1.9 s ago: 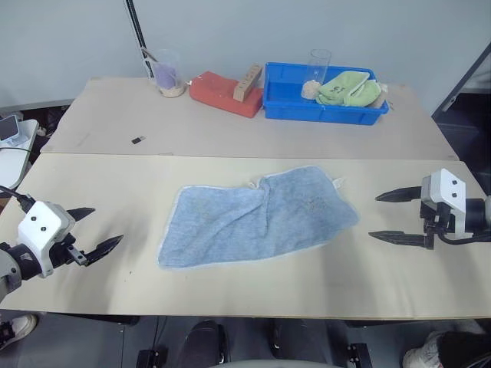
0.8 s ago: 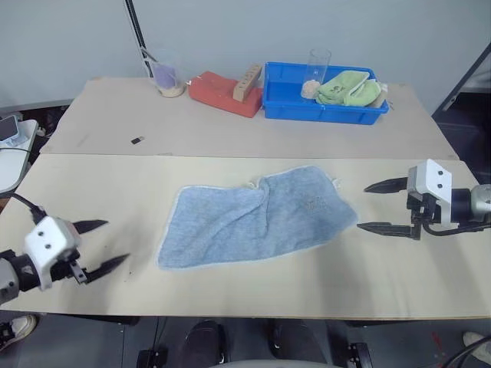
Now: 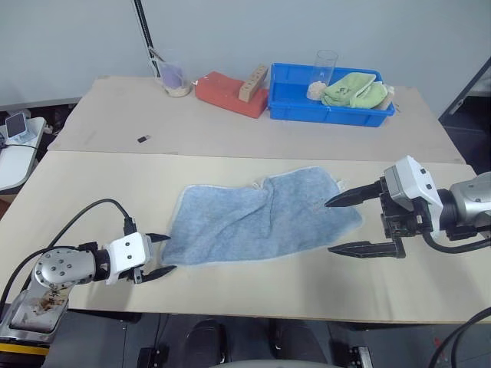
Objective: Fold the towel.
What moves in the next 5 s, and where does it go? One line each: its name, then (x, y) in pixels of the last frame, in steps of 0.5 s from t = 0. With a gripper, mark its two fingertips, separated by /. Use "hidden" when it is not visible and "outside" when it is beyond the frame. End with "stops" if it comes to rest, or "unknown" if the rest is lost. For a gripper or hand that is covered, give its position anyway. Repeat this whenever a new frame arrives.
light blue towel: (258, 219) (262, 216) (258, 214) (255, 214) (258, 199) (254, 134) (257, 138) (257, 173) (256, 209) (256, 216) (256, 216)
left gripper: (171, 238)/(176, 266) (172, 250)/(173, 254) (167, 238)/(168, 242) (165, 232)/(166, 236) (157, 215)/(158, 219) (130, 112)/(133, 116) (131, 118)/(134, 121) (143, 153)/(145, 157) (154, 188)/(157, 192) (156, 183)/(163, 199) (163, 179)/(173, 207)
right gripper: (325, 205)/(328, 249) (346, 207)/(346, 245) (350, 216)/(352, 250) (348, 219)/(347, 240) (357, 212)/(354, 216) (378, 106)/(375, 109) (382, 116)/(379, 119) (372, 158)/(369, 160) (361, 200)/(359, 202) (368, 198)/(358, 209) (374, 197)/(354, 215)

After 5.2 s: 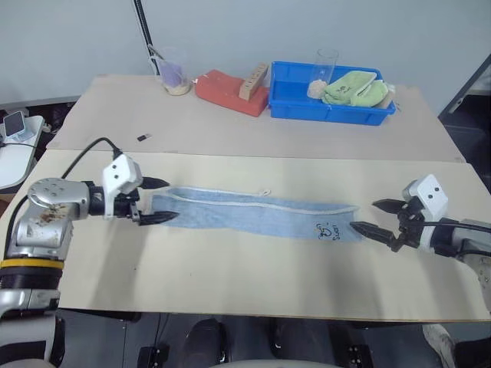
light blue towel: (256, 216) (256, 216) (261, 216) (270, 217) (274, 218) (268, 219) (268, 219) (272, 219) (281, 217) (300, 216) (308, 219)
left gripper: (170, 184)/(180, 214) (208, 205)/(211, 243) (216, 207)/(218, 247) (216, 205)/(218, 246) (215, 204)/(219, 245) (194, 214)/(210, 237) (189, 221)/(208, 227) (212, 223)/(218, 219) (234, 217)/(237, 216) (296, 208)/(302, 215) (307, 207)/(313, 221)
right gripper: (372, 203)/(350, 223) (360, 226)/(342, 230) (346, 224)/(336, 224) (336, 213)/(329, 214) (316, 210)/(312, 212) (298, 197)/(289, 215) (291, 184)/(280, 216) (286, 185)/(282, 221) (315, 188)/(309, 223) (364, 199)/(352, 232) (362, 198)/(348, 225)

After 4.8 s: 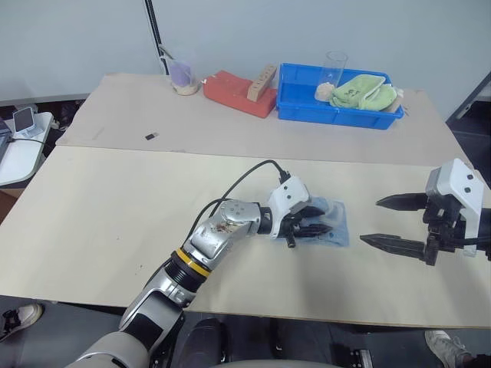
light blue towel: (308, 219) (308, 219) (308, 219) (308, 219) (308, 219) (308, 219) (308, 219) (308, 219) (309, 217) (334, 184) (340, 178)
left gripper: (325, 212)/(333, 228) (279, 200)/(284, 209) (274, 200)/(276, 203) (273, 206)/(274, 208) (274, 202)/(276, 204) (279, 207)/(280, 209) (259, 198)/(263, 224) (242, 196)/(244, 240) (240, 196)/(241, 241) (241, 182)/(245, 227) (222, 174)/(234, 213)
right gripper: (376, 203)/(360, 237) (341, 189)/(329, 207) (318, 191)/(313, 195) (337, 205)/(335, 206) (343, 203)/(341, 204) (340, 202)/(337, 203) (354, 192)/(335, 203) (353, 199)/(327, 211) (334, 210)/(324, 213) (357, 181)/(353, 180) (391, 170)/(367, 168)

